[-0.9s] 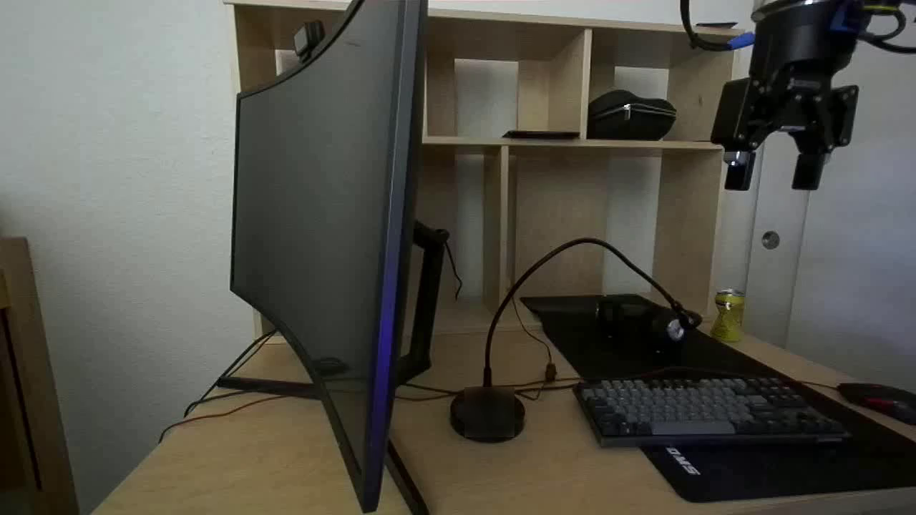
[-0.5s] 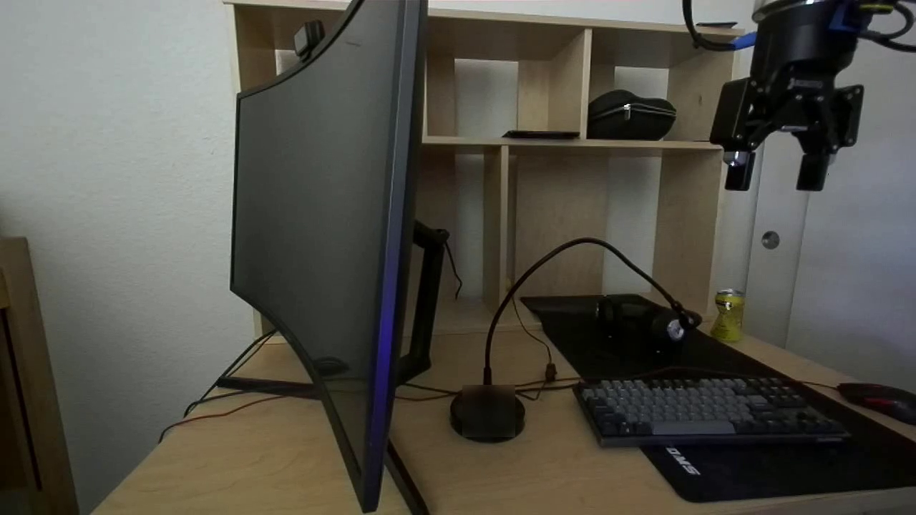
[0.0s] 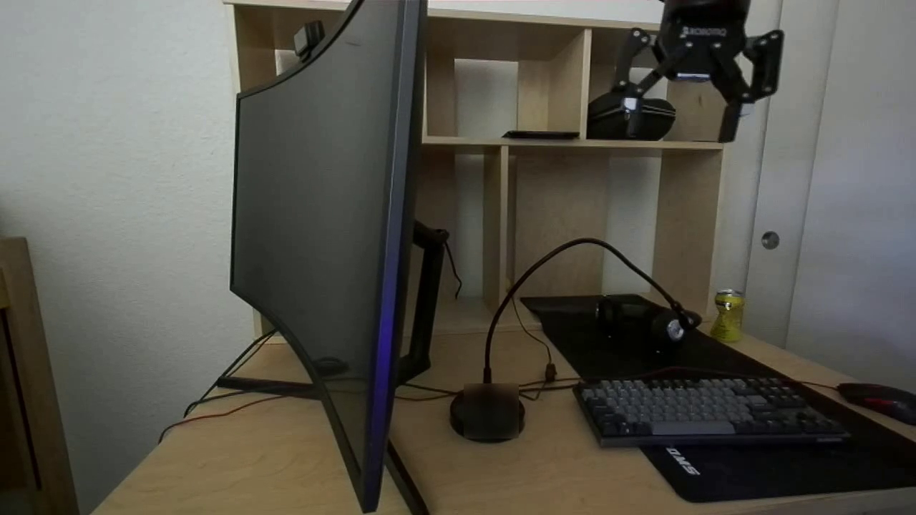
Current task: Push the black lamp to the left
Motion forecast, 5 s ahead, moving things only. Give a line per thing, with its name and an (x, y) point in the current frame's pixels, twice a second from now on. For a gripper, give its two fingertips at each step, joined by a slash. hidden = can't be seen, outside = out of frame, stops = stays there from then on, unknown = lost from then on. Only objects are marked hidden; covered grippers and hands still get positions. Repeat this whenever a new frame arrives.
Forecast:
black gooseneck lamp: (577, 340) (577, 340) (577, 340) (577, 340) (577, 340) (577, 340) (577, 340) (578, 340) (586, 340) (612, 340) (618, 340)
gripper: (724, 142)/(639, 136) (709, 156)/(626, 154) (785, 227)/(706, 226) (757, 253)/(686, 254) (702, 288)/(654, 287) (689, 306)/(643, 304) (682, 321)/(639, 316) (686, 330)/(663, 329) (695, 319)/(678, 321) (723, 255)/(700, 268) (730, 219)/(707, 232)

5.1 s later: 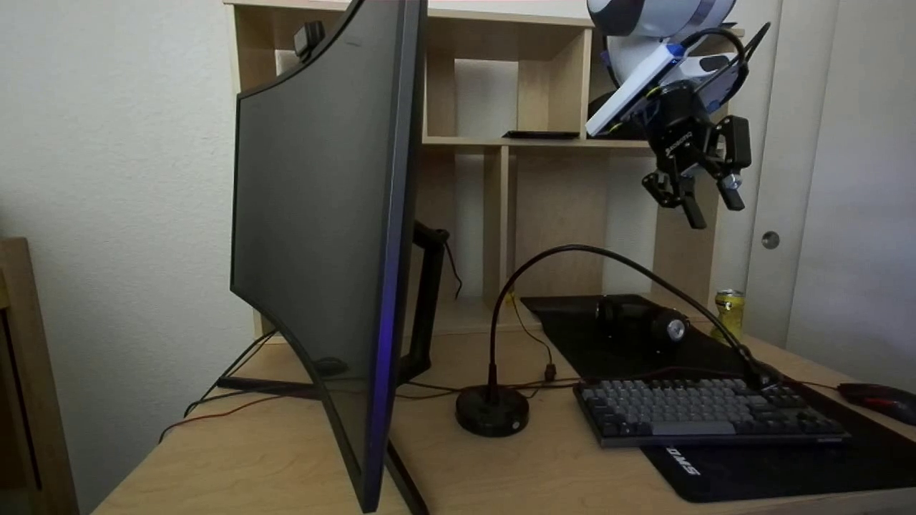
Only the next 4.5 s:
black gooseneck lamp: (618, 340) (618, 340) (618, 340) (619, 340) (627, 339) (635, 338) stops
gripper: (734, 210)/(701, 227) (716, 205)/(662, 234) (680, 232)/(624, 256) (709, 294)/(657, 323) (760, 235)/(732, 272) (765, 160)/(759, 174) (746, 166)/(718, 223) (681, 231)/(647, 277) (707, 214)/(660, 270) unknown

